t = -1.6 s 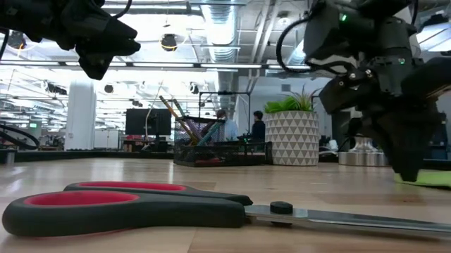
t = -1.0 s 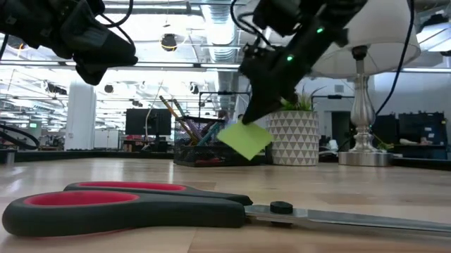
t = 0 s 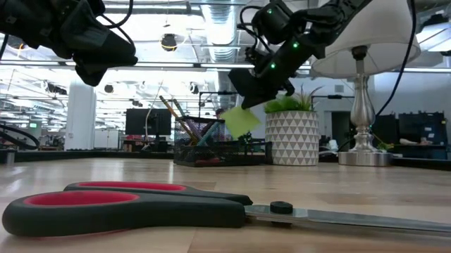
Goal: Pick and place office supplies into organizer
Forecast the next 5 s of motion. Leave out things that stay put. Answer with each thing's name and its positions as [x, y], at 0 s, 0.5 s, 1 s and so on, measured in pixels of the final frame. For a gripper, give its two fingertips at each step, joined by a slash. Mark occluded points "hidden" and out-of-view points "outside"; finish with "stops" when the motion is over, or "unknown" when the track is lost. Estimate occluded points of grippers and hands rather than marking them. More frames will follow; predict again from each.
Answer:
green sticky note pad: [240, 122] [249, 144] [254, 157] stops
red and black scissors: [204, 210] [204, 210] [204, 210] [204, 210] [204, 210] [204, 210] [201, 210] [193, 210] [189, 211] stops
robot's left gripper: [137, 60]/[134, 51] [137, 60]/[134, 51] [137, 60]/[134, 51] [123, 53]/[115, 39] [127, 80]/[111, 63] [143, 176]/[121, 172] [142, 183]/[126, 185] [130, 186]/[115, 185] [143, 161]/[130, 156] [135, 163]/[122, 159] [125, 178]/[114, 176]
robot's right gripper: [243, 107]/[243, 107] [236, 102]/[241, 102] [228, 97]/[233, 98] [204, 69]/[204, 69] [259, 69]/[259, 69] [288, 47]/[287, 47] [287, 47]/[287, 47] [277, 54]/[277, 55] [266, 62]/[266, 62] [271, 59]/[271, 60] [274, 61]/[274, 61]

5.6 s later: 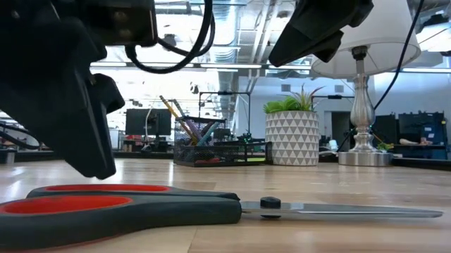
red and black scissors: [189, 211] [187, 211] [179, 210] [178, 161] [177, 111] [175, 62] [169, 79] [177, 94] [174, 90] [174, 85] [175, 79]
robot's left gripper: [111, 176]/[100, 174] [103, 187]/[94, 187] [102, 222]/[94, 229] [130, 173]/[130, 173] [175, 70]/[175, 70] [173, 49]/[173, 50] [164, 60]/[163, 61] [173, 73]/[172, 74] [168, 72]/[168, 72] [164, 69]/[163, 70] [171, 59]/[171, 60]
robot's right gripper: [273, 63]/[273, 64] [272, 64]/[272, 65] [271, 67]/[271, 67] [266, 66]/[266, 66] [284, 71]/[284, 72] [317, 120]/[317, 120] [322, 133]/[322, 133] [317, 133]/[317, 133] stops

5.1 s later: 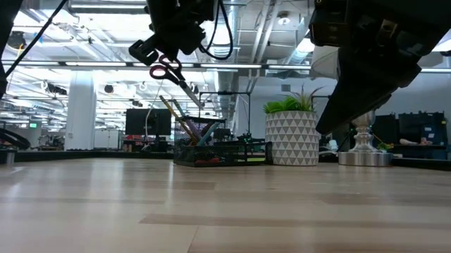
red and black scissors: [175, 78] [176, 79] [174, 66] [180, 66] [182, 93] [186, 112] [191, 117] [192, 117] [189, 118] stops
robot's left gripper: [172, 58]/[171, 59] [172, 60]/[171, 61] [167, 41]/[167, 42] [180, 43]/[179, 44] [181, 63]/[180, 64] [190, 85]/[186, 88] [198, 77]/[189, 84] [206, 66]/[197, 75] [193, 1]/[193, 9] [130, 4]/outside [112, 19]/[99, 8]
robot's right gripper: [319, 132]/[319, 133] [319, 132]/[319, 132] [319, 132]/[319, 132] [318, 131]/[319, 132] [325, 130]/[325, 130] [322, 128]/[322, 128] [322, 128]/[322, 128] [322, 128]/[322, 128] [351, 9]/[350, 10] [375, 28]/[375, 28] [402, 3]/[402, 3]

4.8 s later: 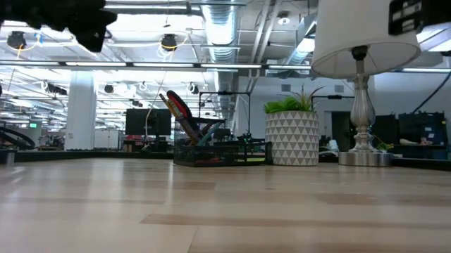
robot's left gripper: [119, 18]/[109, 7] [99, 19]/[86, 10] [106, 23]/[96, 15] [103, 40]/[93, 31] [88, 87]/[77, 83] [85, 94]/[74, 89] stops
robot's right gripper: outside [404, 17]/[403, 17] [386, 34]/[385, 35] [380, 46]/[374, 49] [378, 48]/[370, 52] stops

